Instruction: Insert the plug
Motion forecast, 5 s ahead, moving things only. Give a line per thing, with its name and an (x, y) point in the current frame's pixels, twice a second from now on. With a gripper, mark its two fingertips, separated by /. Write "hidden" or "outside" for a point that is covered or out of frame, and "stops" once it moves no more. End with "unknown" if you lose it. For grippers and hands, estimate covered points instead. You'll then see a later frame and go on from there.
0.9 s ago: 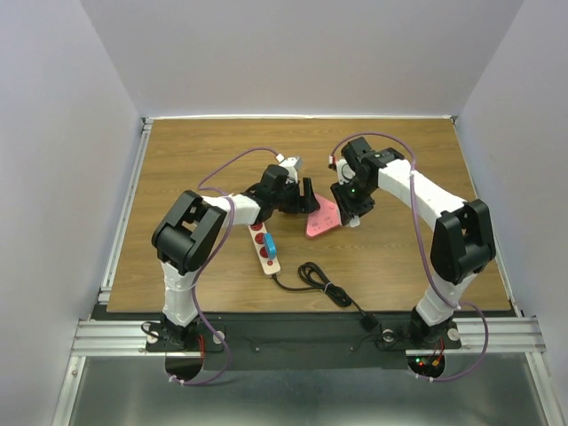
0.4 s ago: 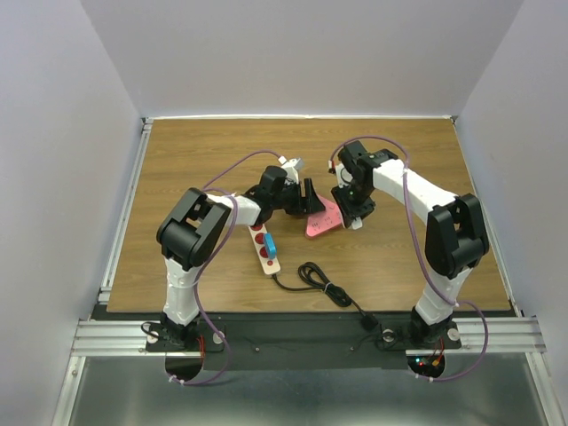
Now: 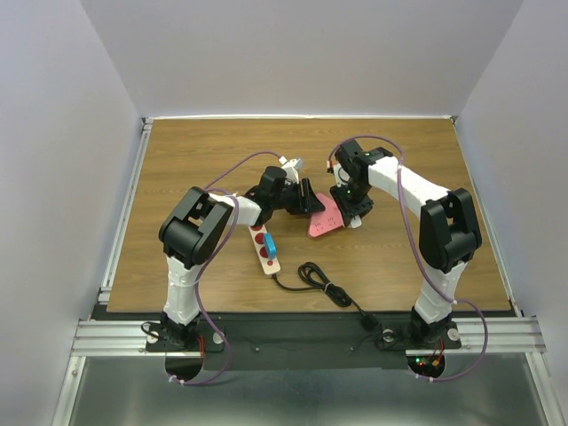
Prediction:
white plug adapter: (353, 219) (354, 220) (354, 219) (354, 219) (353, 217) (352, 214) (350, 210) (347, 209) (344, 209) (341, 206) (338, 203)
pink triangular socket block: (326, 216) (326, 216) (326, 216) (326, 216) (326, 215) (325, 213) (324, 212) (322, 210) (320, 209) stops
robot's left gripper: (315, 208)/(324, 208) (315, 208)/(324, 208) (315, 208)/(324, 208) (315, 208)/(324, 208) (315, 208)/(324, 208) (315, 205)/(324, 206) (315, 203)/(324, 204) (316, 203)/(325, 204) (311, 201)/(320, 202) (309, 201)/(318, 201) (282, 197)/(305, 195)
robot's right gripper: (346, 225)/(355, 222) (349, 228)/(358, 224) (348, 225)/(356, 222) (346, 225)/(355, 221) (346, 224)/(355, 221) (345, 221)/(354, 218) (345, 219)/(353, 215) (344, 220)/(352, 216) (335, 215)/(348, 209) (328, 195)/(350, 188) (341, 186)/(369, 182)

